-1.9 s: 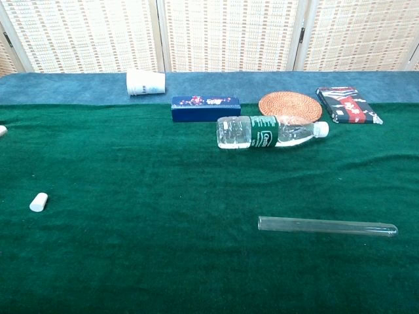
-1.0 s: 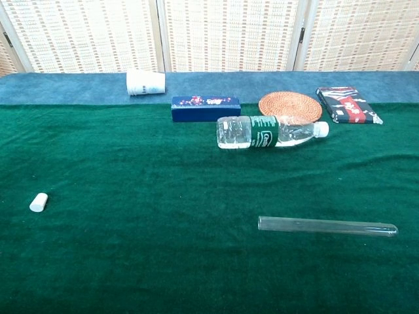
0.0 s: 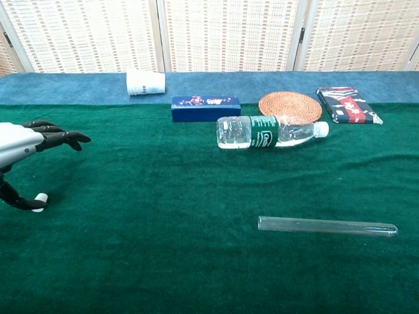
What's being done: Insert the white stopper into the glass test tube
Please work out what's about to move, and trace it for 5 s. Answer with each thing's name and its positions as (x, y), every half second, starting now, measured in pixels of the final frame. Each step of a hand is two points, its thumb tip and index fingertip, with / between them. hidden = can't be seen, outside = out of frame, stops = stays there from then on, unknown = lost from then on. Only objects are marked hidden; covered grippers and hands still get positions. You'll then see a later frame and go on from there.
white stopper: (39, 202) (39, 201) (38, 197) (38, 189) (39, 188) (39, 188) (39, 188) (39, 188) (39, 188) (39, 187) (38, 176)
left robot hand: (46, 205)/(90, 140) (43, 207)/(86, 143) (41, 198)/(80, 137) (39, 182)/(75, 124) (34, 178)/(67, 124) (23, 186)/(43, 160) (31, 191)/(47, 171) (35, 194)/(48, 178) (35, 192)/(46, 181) (36, 189)/(46, 181) (34, 177)/(44, 169)

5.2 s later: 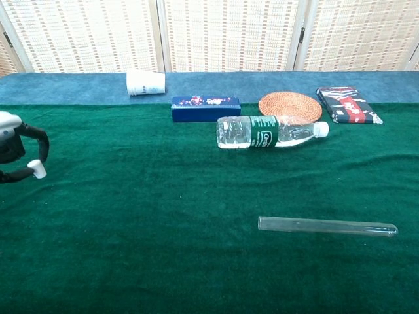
white stopper: (37, 169) (27, 160) (27, 169) (26, 174) (25, 177) (25, 177) (39, 138) (67, 85) (106, 75) (129, 73) (125, 67)
glass test tube: (327, 226) (327, 226) (327, 226) (327, 226) (324, 226) (320, 227) (295, 195) (251, 149) (202, 136) (183, 129) (182, 124)
left robot hand: (33, 170)/(43, 162) (24, 162)/(33, 153) (23, 171)/(32, 162) (22, 176)/(31, 167) (21, 178)/(30, 170) (20, 178)/(30, 170) (33, 139)/(43, 130) (59, 86)/(68, 74) (97, 75)/(106, 62) (121, 74)/(130, 60) (116, 68)/(124, 54)
right robot hand: outside (414, 179)/(397, 171) (362, 215)/(352, 202) (333, 232)/(325, 216) (320, 234)/(313, 218) (317, 236)/(310, 221) (292, 205)/(288, 190) (248, 159)/(248, 145) (199, 146)/(202, 133) (181, 139)/(185, 126) (181, 136)/(185, 122)

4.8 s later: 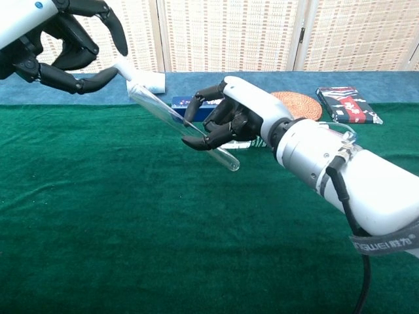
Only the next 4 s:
white stopper: (126, 69) (123, 64) (121, 64) (124, 67) (127, 69) (126, 94) (174, 154) (180, 163) (184, 169)
glass test tube: (183, 127) (181, 120) (179, 117) (175, 114) (172, 117) (186, 122) (231, 156) (234, 162) (236, 166)
left robot hand: (117, 70)/(126, 56) (113, 65)/(122, 51) (112, 65)/(120, 50) (115, 68)/(123, 54) (118, 67)/(128, 56) (113, 96)/(136, 32) (86, 118)/(109, 35) (45, 118)/(67, 41) (20, 118)/(42, 44)
right robot hand: (182, 139)/(186, 125) (179, 132)/(184, 118) (177, 128)/(183, 114) (174, 126)/(179, 113) (167, 127)/(173, 114) (183, 132)/(187, 118) (227, 165)/(227, 152) (264, 147)/(248, 120) (286, 136)/(261, 101)

